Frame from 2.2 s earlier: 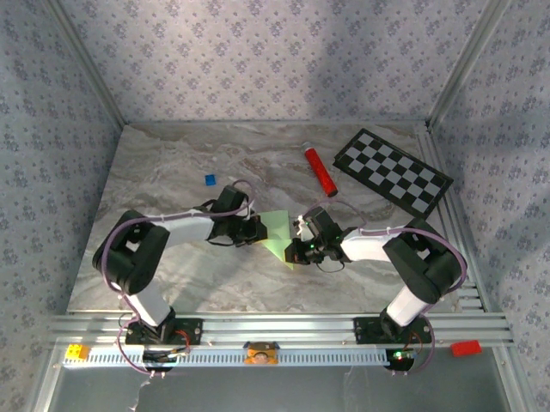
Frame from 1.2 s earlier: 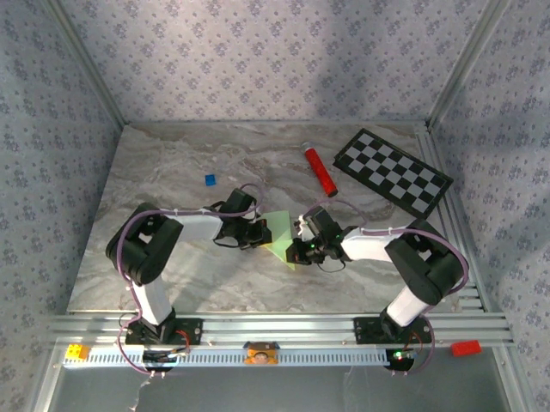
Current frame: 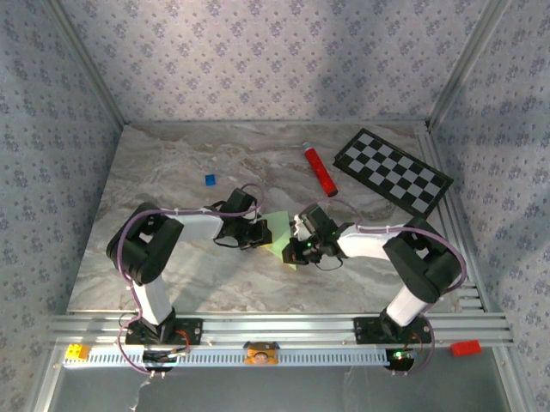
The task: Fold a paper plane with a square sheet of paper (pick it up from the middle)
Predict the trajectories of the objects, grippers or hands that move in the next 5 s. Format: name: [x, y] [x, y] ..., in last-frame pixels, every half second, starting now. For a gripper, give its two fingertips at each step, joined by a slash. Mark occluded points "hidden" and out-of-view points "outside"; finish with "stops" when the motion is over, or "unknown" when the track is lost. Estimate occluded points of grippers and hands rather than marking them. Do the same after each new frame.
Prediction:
robot's left gripper: [271, 243]/[271, 243] [271, 243]/[271, 243] [271, 243]/[271, 243] [271, 242]/[271, 242] [277, 238]/[278, 238] [275, 248]/[275, 248] [264, 239]/[264, 239] [250, 233]/[252, 232] [243, 220]/[247, 219] [225, 221]/[236, 219] [230, 232]/[242, 228]
robot's right gripper: [283, 260]/[283, 260] [280, 257]/[281, 257] [294, 261]/[295, 262] [288, 259]/[288, 259] [287, 258]/[287, 258] [287, 258]/[287, 258] [286, 257]/[286, 257] [287, 256]/[287, 256] [294, 234]/[305, 235] [298, 232]/[310, 232] [288, 239]/[297, 239]

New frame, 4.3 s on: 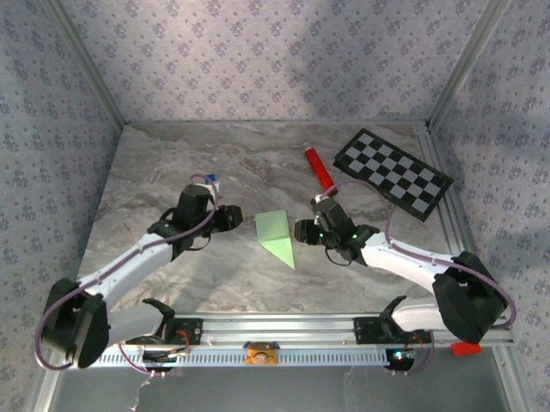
robot's left gripper: [233, 215]/[241, 214] [226, 229]/[238, 226] [237, 229]/[248, 224] [241, 233]/[252, 228] [245, 231]/[256, 226] [251, 234]/[261, 228] [254, 230]/[264, 223] [260, 229]/[267, 223] [268, 225]/[268, 225] [271, 225]/[271, 225] [272, 221]/[272, 221]
robot's right gripper: [297, 229]/[309, 229] [292, 235]/[303, 235] [286, 238]/[292, 238] [287, 240]/[289, 240] [288, 237]/[288, 237] [286, 234]/[286, 234] [287, 233]/[287, 233] [292, 234]/[292, 234] [297, 237]/[304, 238] [299, 256]/[309, 250] [292, 255]/[300, 246]

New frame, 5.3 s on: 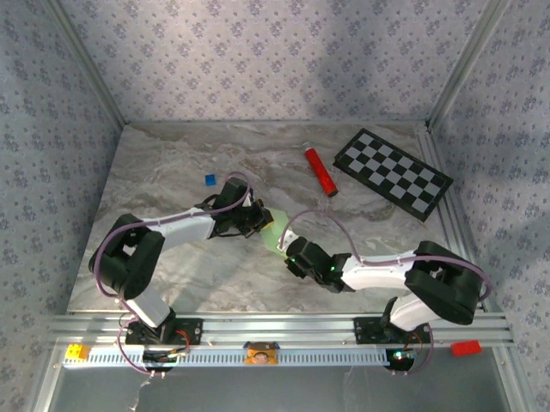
robot's left gripper: [273, 221]/[273, 221] [272, 223]/[272, 223] [272, 223]/[272, 223] [272, 223]/[272, 223] [272, 223]/[272, 223] [272, 223]/[272, 223] [272, 223]/[272, 223] [272, 223]/[272, 223] [272, 223]/[273, 222] [254, 220]/[265, 212] [255, 222]/[260, 219]

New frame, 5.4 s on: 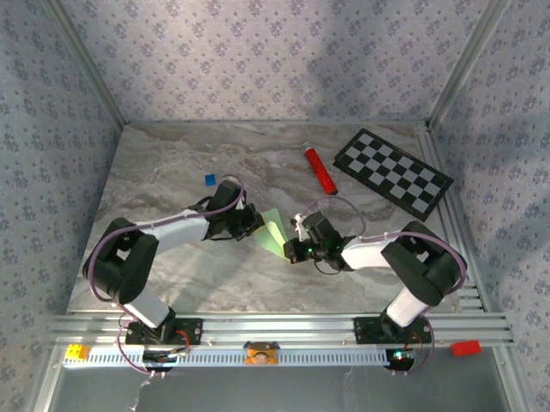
robot's left gripper: [263, 226]/[263, 225] [275, 227]/[275, 226] [271, 224]/[272, 224] [264, 233]/[264, 233] [262, 237]/[262, 237] [260, 237]/[260, 237] [269, 227]/[269, 227] [275, 229]/[275, 229] stops

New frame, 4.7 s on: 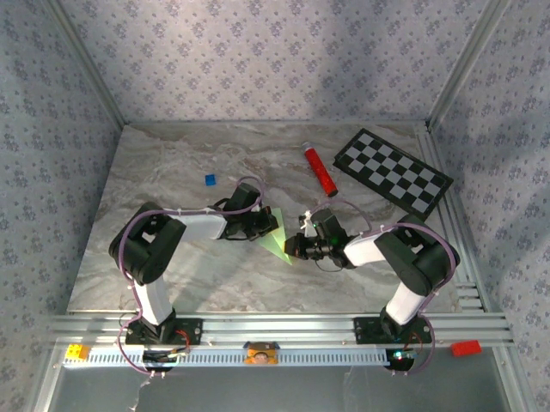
robot's right gripper: [283, 249]/[283, 249] [283, 249]/[283, 249] [283, 249]/[283, 249] [282, 249]/[285, 250] [285, 253]/[287, 253] [288, 256]/[290, 256] [289, 258]/[291, 258] [291, 260]/[292, 261] [294, 261]/[294, 262] [295, 258]/[298, 259] [277, 246]/[277, 246]

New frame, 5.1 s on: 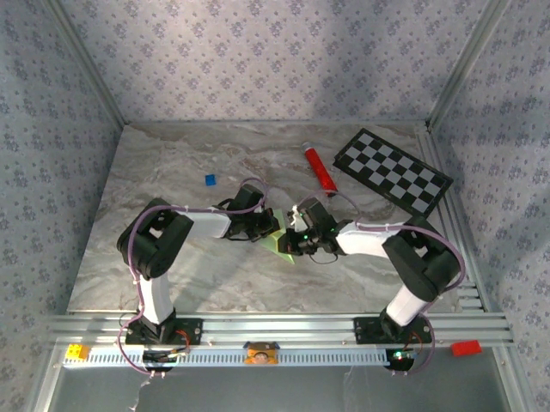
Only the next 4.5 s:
robot's right gripper: [278, 249]/[278, 249] [281, 255]/[281, 255] [284, 257]/[284, 257] [294, 266]/[294, 266] [281, 242]/[282, 242] [281, 246]/[281, 246] [286, 251]/[286, 251] stops

